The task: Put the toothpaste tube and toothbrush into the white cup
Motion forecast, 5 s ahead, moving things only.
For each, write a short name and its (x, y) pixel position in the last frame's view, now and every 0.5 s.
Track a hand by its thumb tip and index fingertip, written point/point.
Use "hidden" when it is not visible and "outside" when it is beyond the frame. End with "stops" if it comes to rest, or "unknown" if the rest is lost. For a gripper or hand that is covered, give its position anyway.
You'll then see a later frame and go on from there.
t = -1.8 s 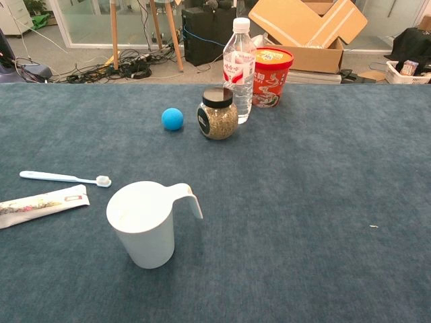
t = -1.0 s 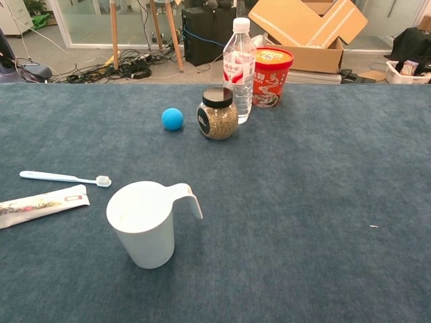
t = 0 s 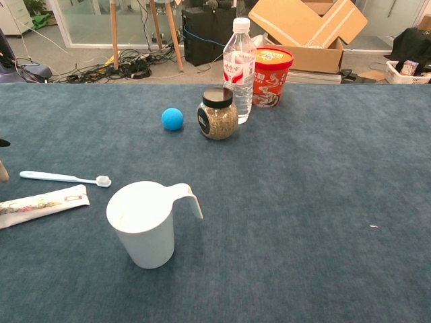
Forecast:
floral toothpaste tube: (38, 206) (38, 208) (38, 209) (38, 209) (37, 207) (35, 203) (27, 195) (12, 192) (4, 186) (1, 176) hidden
five-fingered robot hand: (0, 205)/(5, 180) (0, 213)/(3, 186) (0, 221)/(1, 193) (0, 224)/(2, 199) (0, 224)/(1, 198) (0, 222)/(0, 196) outside outside outside outside outside

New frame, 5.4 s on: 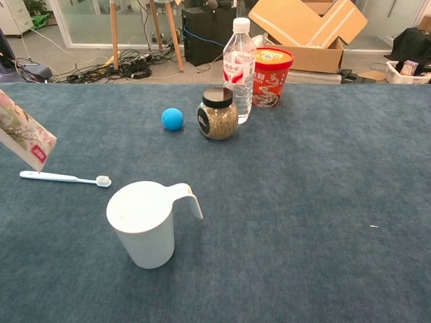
floral toothpaste tube: (15, 125) (44, 115) (57, 108) (75, 117) (95, 132) (108, 155) (126, 178) (141, 195) (149, 207) stops
five-fingered robot hand: outside (35, 103)/(40, 75) (45, 100)/(50, 71) (66, 115)/(72, 85) (87, 134)/(95, 104) (101, 156)/(110, 129) (123, 180)/(131, 153) (128, 181)/(154, 146) (108, 167)/(153, 123) (48, 140)/(97, 82) (14, 133)/(54, 87)

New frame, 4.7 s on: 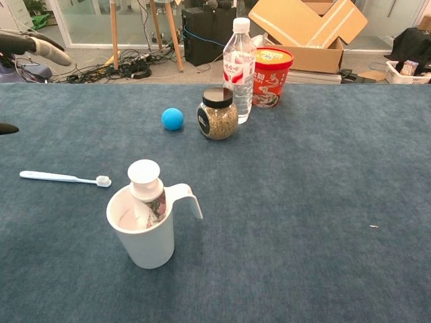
five-fingered robot hand: (18, 129)/(69, 63) (11, 135)/(44, 102) (32, 145)/(57, 123) (37, 157)/(53, 142) (43, 166)/(59, 149) (48, 175)/(59, 160) (50, 179)/(58, 167) (49, 181)/(56, 170) (49, 182)/(54, 172) (49, 182)/(51, 173) (49, 183)/(48, 174)

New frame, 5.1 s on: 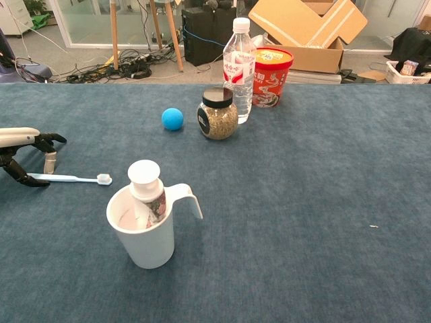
light blue toothbrush: (66, 178) (65, 176) (56, 168) (41, 166) (28, 160) (20, 157) (18, 149) (12, 135) (20, 120) (46, 116) (57, 110)
five-fingered robot hand: (49, 183)/(48, 174) (45, 180)/(42, 172) (34, 172)/(31, 162) (15, 166)/(13, 155) (2, 156)/(1, 146) (0, 151)/(0, 138) (0, 140)/(0, 126) outside (0, 100)/(0, 81) (13, 102)/(14, 87) (34, 102)/(36, 86)

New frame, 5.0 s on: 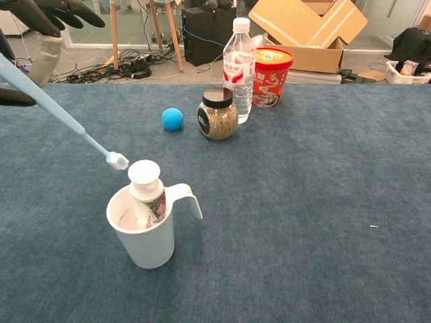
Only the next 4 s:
light blue toothbrush: (57, 110) (72, 119) (85, 134) (97, 149) (112, 161) (122, 191) (126, 226) stops
five-fingered robot hand: (34, 102)/(36, 86) (57, 117)/(60, 100) (74, 135)/(78, 117) (88, 149)/(92, 131) (103, 158)/(108, 141) (119, 166)/(144, 142) (97, 157)/(149, 116) (28, 128)/(82, 71) outside

